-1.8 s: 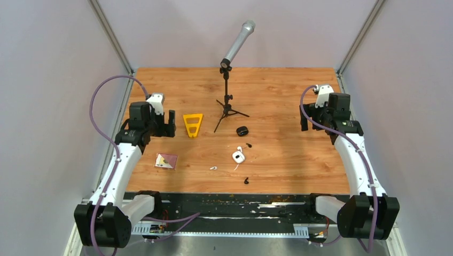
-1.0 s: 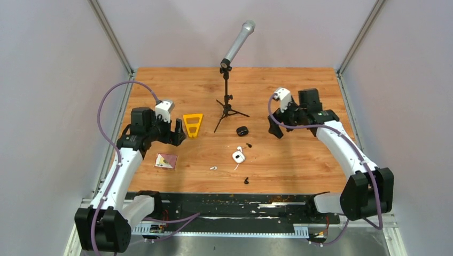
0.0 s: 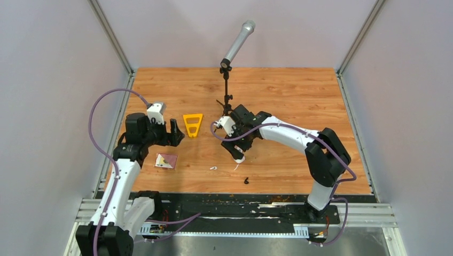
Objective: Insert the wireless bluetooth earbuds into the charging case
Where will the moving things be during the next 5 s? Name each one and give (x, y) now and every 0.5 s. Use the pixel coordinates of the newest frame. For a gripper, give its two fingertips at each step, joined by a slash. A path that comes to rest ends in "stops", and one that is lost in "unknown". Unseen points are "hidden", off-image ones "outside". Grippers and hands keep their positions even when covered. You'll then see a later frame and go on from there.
white charging case: (239, 157) (239, 157) (239, 157) (239, 157) hidden hidden (232, 107) (232, 107) (231, 108) stops
robot's left gripper: (168, 133)/(183, 135) (168, 134)/(183, 134) (169, 133)/(184, 133) (170, 133)/(185, 133) (175, 130)/(189, 132) (204, 111)/(214, 122) (226, 100)/(232, 112) (230, 101)/(234, 110) (235, 102)/(236, 107) (233, 113)/(234, 117) (232, 116)/(233, 121)
robot's right gripper: (235, 158)/(242, 146) (236, 160)/(245, 150) (235, 161)/(243, 152) (237, 164)/(243, 155) (240, 159)/(245, 151) (244, 126)/(249, 115) (232, 113)/(237, 102) (231, 107)/(235, 97) (228, 107)/(233, 97) (242, 119)/(248, 93) (251, 116)/(252, 102)

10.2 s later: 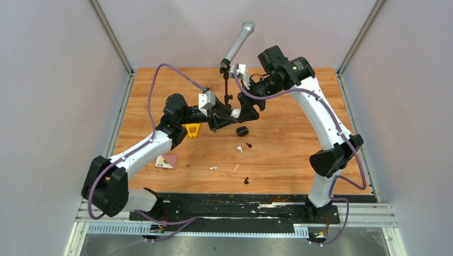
white charging case: (236, 113) (238, 114) (234, 111) (220, 110) (206, 110) (203, 110) (201, 107) (197, 100) stops
robot's left gripper: (240, 116)/(241, 120) (240, 117)/(241, 122) (239, 117)/(239, 121) (219, 112)/(220, 116) (206, 114)/(208, 118) (204, 114)/(206, 118) (201, 110)/(203, 114) (198, 102)/(200, 106) stops
robot's right gripper: (240, 120)/(243, 109) (241, 116)/(245, 107) (244, 108)/(247, 98) (265, 117)/(269, 110) (248, 135)/(251, 133) (237, 145)/(241, 142) (226, 157)/(228, 152) (214, 168)/(216, 161) (213, 170)/(215, 164) stops

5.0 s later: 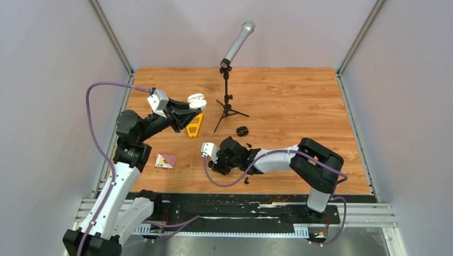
white charging case: (197, 102) (197, 102) (197, 102) (197, 105) (210, 118) (218, 121) (222, 124) (221, 123) stops
robot's left gripper: (198, 105)/(200, 109) (197, 105)/(200, 109) (197, 105)/(200, 109) (198, 108)/(201, 112) (210, 122)/(211, 125) (219, 125)/(221, 129) stops
robot's right gripper: (213, 170)/(214, 165) (214, 170)/(215, 164) (214, 168)/(215, 165) (227, 158)/(228, 155) (248, 125)/(248, 121) (239, 122)/(236, 119) (235, 119)/(232, 117) (232, 120)/(230, 118) stops

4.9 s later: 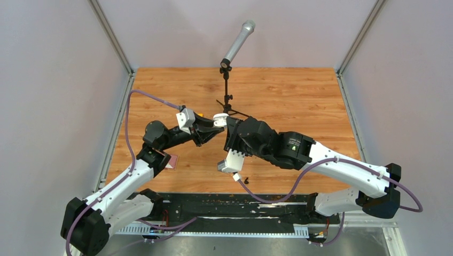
robot's right gripper: (230, 121)/(227, 120) (229, 121)/(226, 120) (230, 123)/(223, 121) (235, 120)/(222, 112) (257, 111)/(255, 91) (243, 131)/(241, 124) (235, 127)/(234, 120) (231, 126)/(230, 120) (234, 126)/(233, 118) (230, 132)/(227, 123) (231, 131)/(228, 122)

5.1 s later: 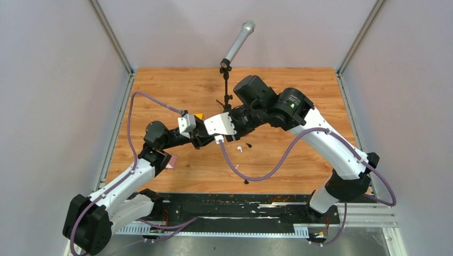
robot's right gripper: (230, 130)/(227, 123) (231, 132)/(228, 125) (231, 132)/(228, 128) (230, 132)/(228, 127) (227, 128)/(227, 123) (227, 124)/(228, 116) (234, 117)/(237, 104) (233, 124)/(238, 109) (228, 125)/(233, 111) (226, 124)/(233, 110) (228, 122)/(233, 105)

